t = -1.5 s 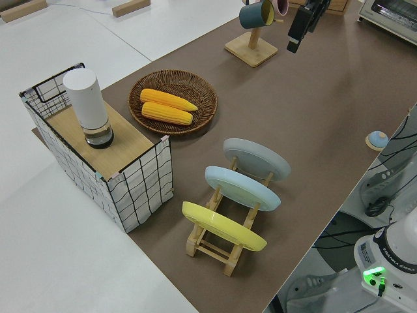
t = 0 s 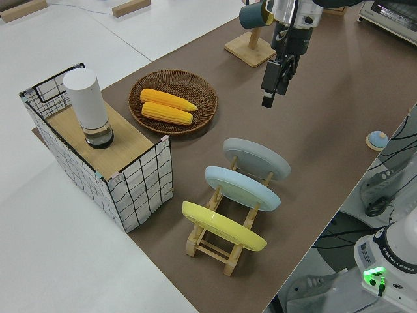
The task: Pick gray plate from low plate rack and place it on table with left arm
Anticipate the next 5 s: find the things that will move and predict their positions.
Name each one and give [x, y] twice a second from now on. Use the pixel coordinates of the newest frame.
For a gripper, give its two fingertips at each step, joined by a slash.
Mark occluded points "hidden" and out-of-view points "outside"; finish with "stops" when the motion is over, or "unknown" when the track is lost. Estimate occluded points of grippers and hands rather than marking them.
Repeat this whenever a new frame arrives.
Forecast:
gray plate: [257, 160] [257, 160] [257, 160] [259, 155] [261, 150] [264, 144] [283, 128] [294, 114] [281, 116] [286, 123] [295, 132]
black robot gripper: [267, 106]/[281, 93] [259, 128]/[275, 116] [251, 150]/[268, 139] [253, 146]/[266, 137] [255, 142]/[264, 135] [258, 138]/[263, 133] [275, 127]/[278, 122] [285, 119]/[287, 114] [273, 120]/[275, 115] [278, 135]/[281, 131] [286, 153]/[289, 149]

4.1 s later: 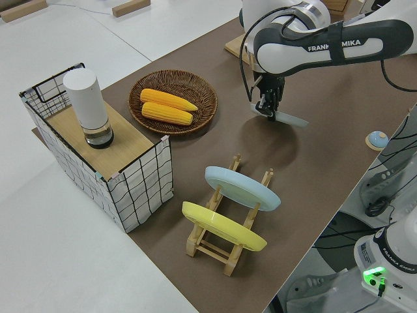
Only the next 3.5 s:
gray plate: [279, 116] [287, 124] [295, 132] stops
black robot gripper: [271, 120]/[274, 115] [279, 138]/[282, 133] [285, 150]/[288, 145] [276, 122]/[282, 113] [268, 94]/[276, 82] [268, 79]/[275, 68] [270, 64]/[277, 53] [281, 49]/[299, 32]

